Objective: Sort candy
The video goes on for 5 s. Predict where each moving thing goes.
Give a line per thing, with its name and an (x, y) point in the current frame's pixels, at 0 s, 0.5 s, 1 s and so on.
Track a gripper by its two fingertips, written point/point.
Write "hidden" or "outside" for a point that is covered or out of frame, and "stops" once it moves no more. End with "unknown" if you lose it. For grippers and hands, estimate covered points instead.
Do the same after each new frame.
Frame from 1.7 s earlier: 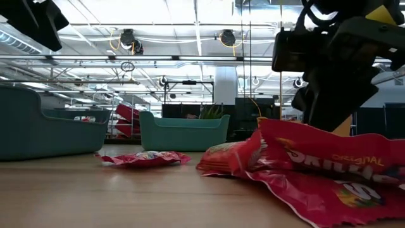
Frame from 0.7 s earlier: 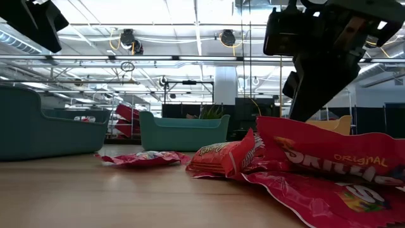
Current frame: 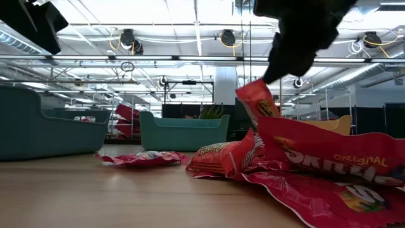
orange Reese's packet: (260, 106) hidden hidden hidden hidden hidden (218, 151) (223, 92) (194, 66) (155, 52) (119, 45)
robot's left gripper: (57, 52)/(32, 34) (56, 53)/(32, 35) (56, 53)/(32, 35) (56, 52)/(32, 34) (56, 51)/(32, 31) (53, 52)/(30, 32) (53, 52)/(30, 32) (53, 52)/(30, 32) (52, 52)/(26, 33) (52, 52)/(26, 33) (53, 48)/(27, 27)
robot's right gripper: (267, 82)/(267, 82) (237, 47)/(237, 47) (239, 56)/(239, 57) (232, 65)/(228, 73) (226, 141)/(214, 131) (229, 167)/(218, 156) (223, 160)/(222, 158) (226, 98)/(225, 98) (227, 42)/(227, 43) (190, 26)/(191, 29) (104, 40)/(106, 42)

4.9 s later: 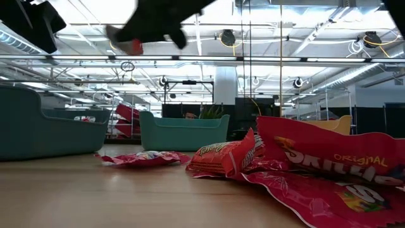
orange Reese's packet: (124, 40) (101, 66) (78, 92) (56, 118) stops
red Skittles packet: (144, 159) (144, 159) (144, 159) (144, 159) (144, 159) (144, 159) (144, 159) (144, 159) (144, 160) (145, 157) (157, 128)
robot's left gripper: (53, 51)/(26, 31) (39, 45)/(4, 17) (37, 45)/(1, 16) (40, 35)/(3, 1) (50, 34)/(18, 2) (61, 31)/outside (99, 57)/(87, 35) (157, 87)/(148, 81) (165, 150)/(161, 156) (156, 173)/(154, 176) (175, 134)/(175, 134)
robot's right gripper: (121, 39)/(123, 41) (66, 61)/(71, 64) (67, 61)/(79, 68) (113, 61)/(121, 69) (138, 68)/(145, 75) (161, 36)/(167, 45) (283, 27)/(283, 42) (387, 43)/(378, 58) outside outside outside

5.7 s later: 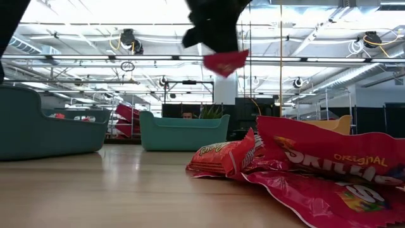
red Skittles packet: (226, 62) (257, 50) (280, 73) (293, 92) (287, 105) (283, 113) hidden hidden hidden hidden hidden
robot's left gripper: (234, 67)/(235, 66) (261, 49)/(263, 47) (281, 68)/(283, 67) (296, 88)/(298, 86) (289, 95)/(294, 91) (289, 94)/(298, 86) (293, 76)/(301, 65) (261, 15)/(269, 3) outside (151, 30)/(152, 15) (151, 32)/(153, 17)
robot's right gripper: outside outside outside outside outside outside outside outside outside outside (380, 56)/(376, 70)

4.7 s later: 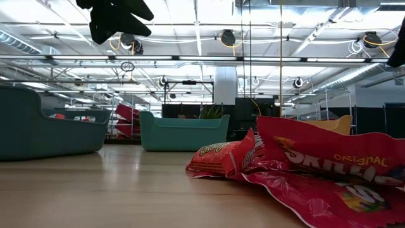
orange Reese's packet: hidden hidden hidden hidden hidden hidden hidden hidden hidden (244, 66) (153, 36)
orange Reese's packet: (223, 156) (223, 156) (223, 156) (223, 156) (223, 156) (223, 156) (223, 156) (223, 156) (212, 157) (205, 158) (205, 158)
robot's left gripper: (150, 33)/(153, 17) (150, 33)/(153, 17) (154, 25)/(154, 8) (163, 10)/outside (216, 12)/outside (282, 76)/(292, 70) (300, 124)/(310, 123) (297, 158)/(307, 163) (287, 155)/(291, 157) (261, 52)/(264, 49) (141, 36)/(142, 31)
robot's right gripper: (400, 49)/(393, 64) (378, 56)/(372, 71) (379, 49)/(372, 68) (379, 51)/(366, 66) (380, 51)/(366, 66) (381, 51)/(367, 66) (397, 55)/(379, 71) (397, 55)/(379, 71) (398, 49)/(379, 69) stops

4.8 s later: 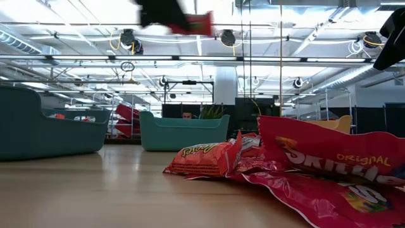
orange Reese's packet: (189, 25) (101, 54) (68, 85) (55, 112) (58, 118) stops
robot's left gripper: (194, 32)/(196, 28) (86, 59)/(89, 54) (58, 81)/(60, 77) (56, 83)/(61, 76) (76, 66)/(81, 54) (107, 69)/(105, 59) (195, 70)/(189, 67) (223, 149)/(211, 154) (220, 169)/(212, 178) (223, 157)/(222, 158) (223, 83)/(223, 83)
robot's right gripper: (397, 49)/(378, 68) (395, 48)/(377, 68) (388, 47)/(373, 66) (389, 48)/(373, 67) (389, 48)/(373, 67) (388, 47)/(373, 66) (388, 47)/(373, 66) (390, 47)/(375, 67) (390, 47)/(375, 67) (390, 44)/(374, 65) (390, 43)/(374, 65)

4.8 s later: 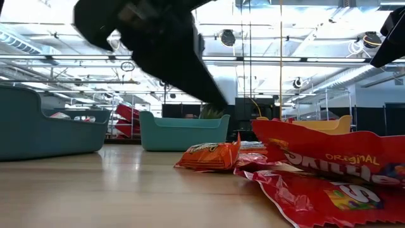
orange Reese's packet: (209, 156) (216, 157) (222, 159) (226, 158) (229, 156) (221, 147) (206, 132) (161, 107) (88, 86) (62, 101) (61, 111)
robot's left gripper: (227, 106)/(227, 106) (216, 90)/(216, 90) (217, 140)/(216, 147) (232, 133)/(238, 139) (238, 128)/(237, 129) (226, 161)/(223, 175) (224, 148)/(223, 151) (163, 113)/(163, 115) (73, 89)/(75, 88) (56, 98)/(60, 96) (50, 102)/(62, 96)

